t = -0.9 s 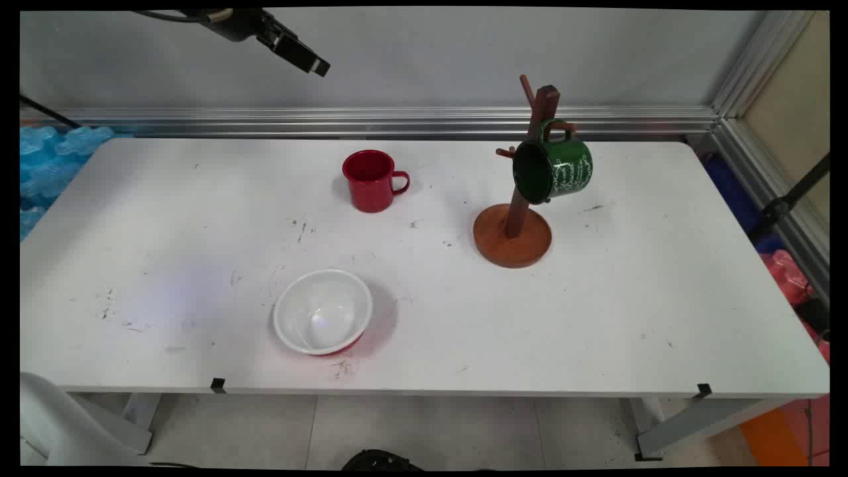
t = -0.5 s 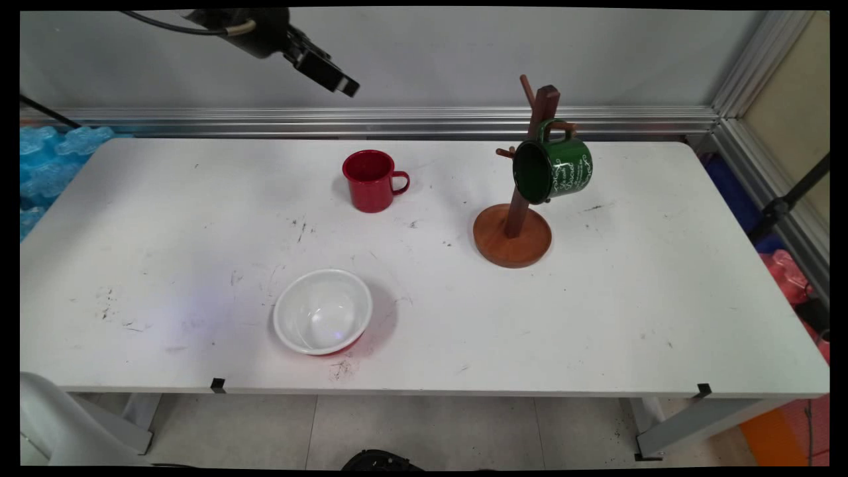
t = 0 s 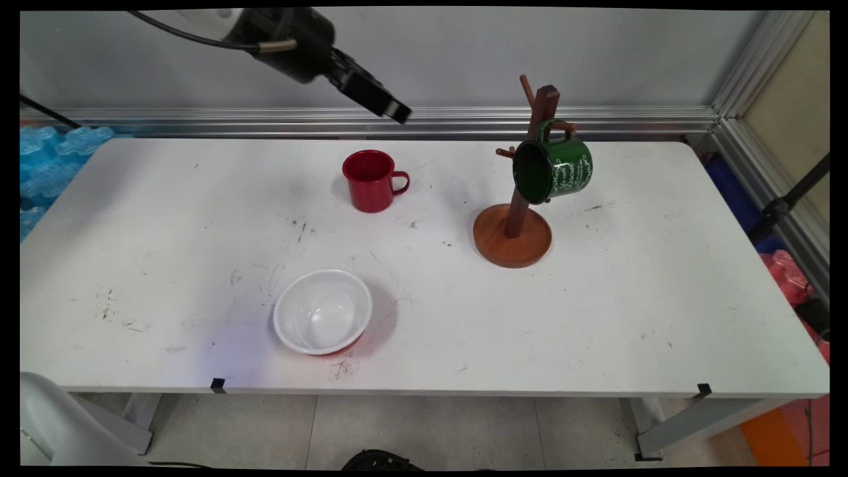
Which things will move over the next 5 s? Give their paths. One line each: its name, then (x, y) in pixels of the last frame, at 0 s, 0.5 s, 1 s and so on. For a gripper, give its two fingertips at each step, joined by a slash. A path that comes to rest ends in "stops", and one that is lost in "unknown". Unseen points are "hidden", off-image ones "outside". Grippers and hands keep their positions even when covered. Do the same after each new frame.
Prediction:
green mug: (553, 167) (553, 167) (553, 167) (553, 167) (553, 167) (553, 167) (553, 167) (559, 169) (562, 168) (569, 165) (580, 162)
black robot gripper: (405, 117)/(384, 109) (465, 139)/(443, 131) (508, 158)/(488, 148) (545, 172)/(526, 160) (573, 182)/(549, 167) (585, 183)/(561, 168) (585, 184)/(563, 169) (580, 179)/(570, 173) (582, 176)/(575, 171) (592, 171)/(586, 166) (606, 167)/(599, 163)

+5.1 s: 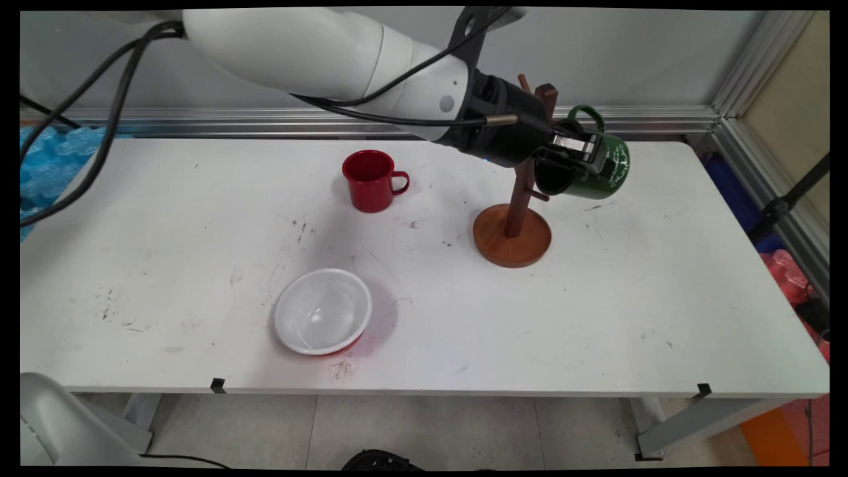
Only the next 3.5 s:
green mug: (582, 162) (547, 177) (490, 187) (432, 195) (393, 196) (376, 201) (376, 214) (376, 227)
black robot gripper: (608, 167)/(600, 163) (566, 183)/(559, 178) (505, 201)/(501, 194) (442, 215)/(439, 208) (397, 219)/(397, 211) (380, 224)/(379, 216) (381, 235)/(380, 227) (383, 246)/(381, 238)

